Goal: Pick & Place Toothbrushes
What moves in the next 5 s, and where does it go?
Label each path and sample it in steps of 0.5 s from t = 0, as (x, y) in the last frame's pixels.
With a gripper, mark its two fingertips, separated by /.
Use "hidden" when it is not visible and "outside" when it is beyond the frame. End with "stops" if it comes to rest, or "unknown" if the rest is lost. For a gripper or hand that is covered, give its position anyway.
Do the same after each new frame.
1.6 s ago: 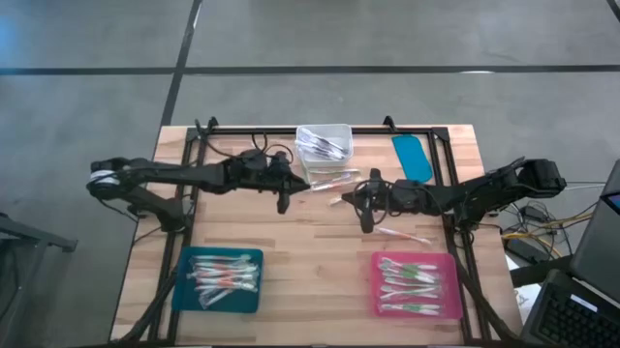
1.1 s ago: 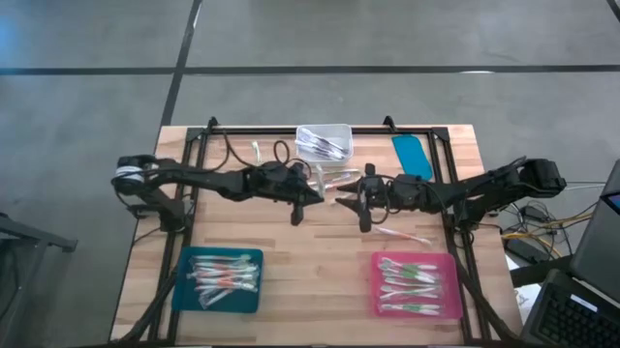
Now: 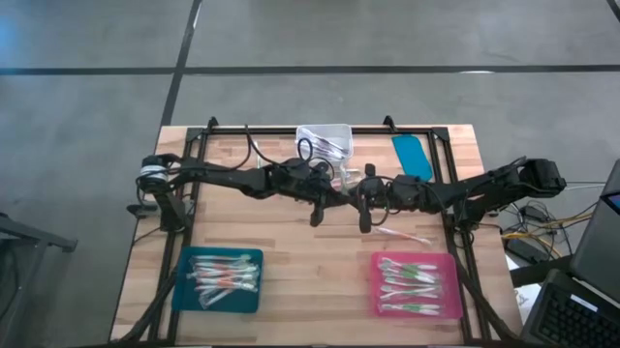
green wrapped toothbrush: (344, 181) (353, 195) (369, 223) (386, 255) (396, 273) (404, 284) (409, 293) (412, 295) stops
robot's left gripper: (346, 201)/(346, 203) (322, 198)/(323, 210) (305, 182)/(308, 194) (304, 177)/(308, 190) (305, 176)/(309, 189) stops
robot's right gripper: (336, 194)/(336, 193) (345, 199)/(346, 198) (373, 237)/(373, 236) (403, 268)/(402, 268) (417, 285)/(416, 284) (420, 288)/(420, 287) (429, 289)/(428, 287) (438, 294)/(437, 286) (440, 296)/(440, 288) (422, 290)/(421, 287) (384, 245)/(384, 244)

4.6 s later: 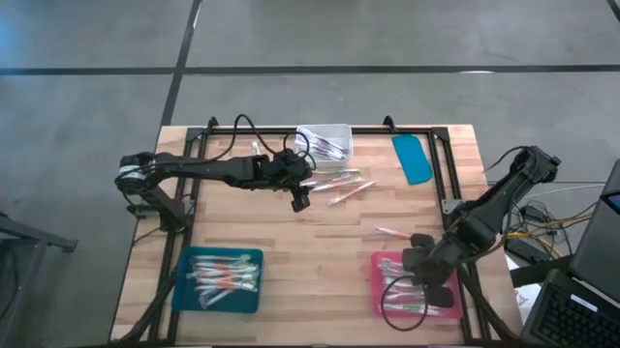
orange wrapped toothbrush: (352, 193) (352, 193) (352, 193) (352, 193) (352, 193) (352, 193) (352, 193) (351, 194) (343, 200) (323, 217) (320, 202)
robot's left gripper: (308, 175)/(313, 187) (310, 179)/(314, 191) (326, 181)/(330, 194) (328, 189)/(331, 202) (330, 193)/(333, 205) (335, 195)/(340, 205) (331, 195)/(337, 203) (332, 200)/(334, 204) (320, 206)/(320, 207) (300, 209)/(300, 209) (308, 191)/(308, 191)
robot's right gripper: (416, 286)/(415, 284) (379, 224)/(379, 224) (374, 184)/(374, 184) (355, 190)/(355, 189) (355, 179)/(355, 179) (356, 178)/(357, 178) (357, 178)/(357, 178) (357, 178)/(357, 178) (357, 179)/(357, 179) (358, 179)/(358, 179) (355, 189)/(355, 188)

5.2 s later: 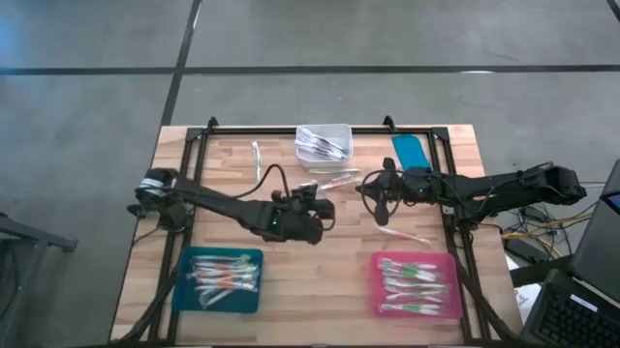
orange wrapped toothbrush: (319, 196) (330, 187) (338, 181) (340, 179) (342, 179) (345, 179) (349, 178) (353, 177) (354, 182) (355, 188) (356, 191)
robot's left gripper: (315, 184)/(314, 184) (321, 175)/(320, 175) (328, 169)/(327, 169) (329, 167)/(328, 167) (331, 169)/(329, 170) (326, 163)/(323, 169) (307, 181)/(308, 189) (313, 194)/(315, 202) (339, 207)/(340, 213) (345, 201)/(345, 208) (350, 186)/(350, 200)
robot's right gripper: (355, 189)/(355, 189) (354, 195)/(355, 189) (343, 194)/(346, 182) (340, 189)/(342, 182) (341, 187)/(341, 186) (348, 180)/(348, 179) (359, 174)/(359, 173) (357, 175)/(358, 174) (349, 185)/(349, 184) (354, 193)/(354, 191) (354, 197)/(354, 196)

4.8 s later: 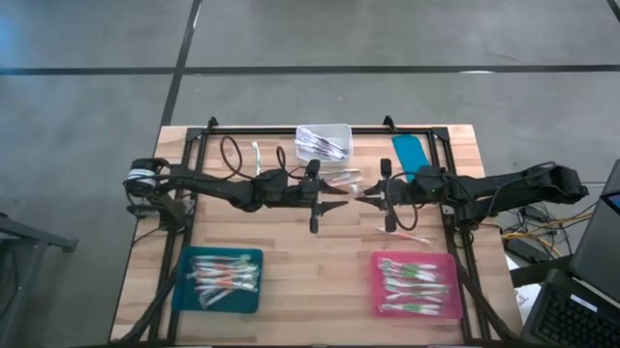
orange wrapped toothbrush: (356, 191) (356, 191) (352, 192) (347, 192) (347, 194) (347, 197) (335, 192) (301, 207) (255, 239) (232, 256) (226, 262)
robot's left gripper: (348, 193)/(348, 201) (352, 181)/(353, 198) (355, 181)/(355, 197) (356, 184)/(356, 200) (355, 189)/(356, 194) (355, 190)/(355, 194) (351, 188)/(351, 191) (297, 197)/(297, 200) (263, 244)/(264, 246) (237, 255)/(237, 257) (231, 256)/(232, 258)
robot's right gripper: (355, 197)/(355, 196) (354, 196)/(354, 195) (350, 197)/(350, 196) (343, 196)/(343, 195) (343, 197)/(343, 195) (343, 197)/(343, 195) (351, 203)/(350, 192) (367, 184)/(372, 172) (364, 180)/(372, 167) stops

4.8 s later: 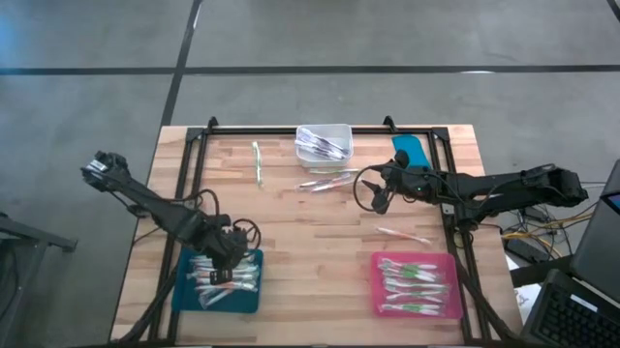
robot's left gripper: (232, 256)/(232, 259) (231, 260)/(231, 263) (230, 259)/(230, 266) (238, 257)/(238, 267) (270, 192)/(275, 201) (267, 163)/(274, 168) (263, 157)/(270, 161) stops
robot's right gripper: (362, 181)/(368, 168) (362, 181)/(368, 168) (362, 180)/(368, 169) (361, 180)/(368, 168) (360, 178)/(367, 165) (359, 180)/(365, 168) (347, 190)/(350, 179) (340, 193)/(342, 183) (336, 191)/(338, 181) (338, 187)/(340, 179) (338, 192)/(340, 184)

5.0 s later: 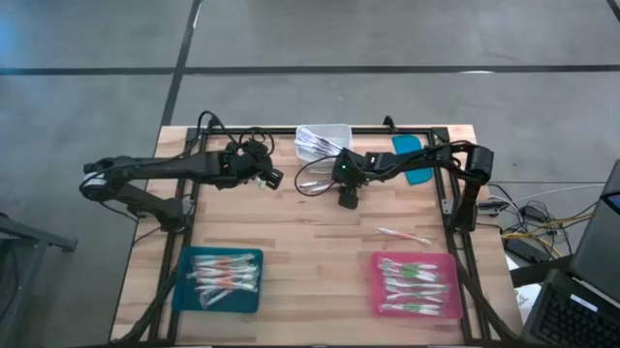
orange wrapped toothbrush: (337, 185) (337, 188) (338, 192) (339, 195) (340, 196) (341, 197) (342, 202) (341, 212) (338, 230) (332, 226) (326, 221)
robot's left gripper: (264, 157)/(271, 161) (264, 157)/(271, 161) (264, 157)/(271, 161) (264, 157)/(271, 161) (264, 157)/(271, 161) (264, 157)/(271, 161) (264, 157)/(271, 161) (268, 166)/(275, 170) (282, 184)/(287, 189) (293, 198)/(297, 201) (308, 224)/(311, 225)
robot's right gripper: (338, 192)/(340, 184) (342, 197)/(343, 191) (338, 200)/(339, 191) (338, 199)/(339, 190) (340, 200)/(341, 193) (345, 203)/(347, 198) (347, 205)/(347, 204) (346, 213)/(346, 213) (344, 226)/(344, 226) (334, 218)/(334, 218) (332, 218)/(332, 218)

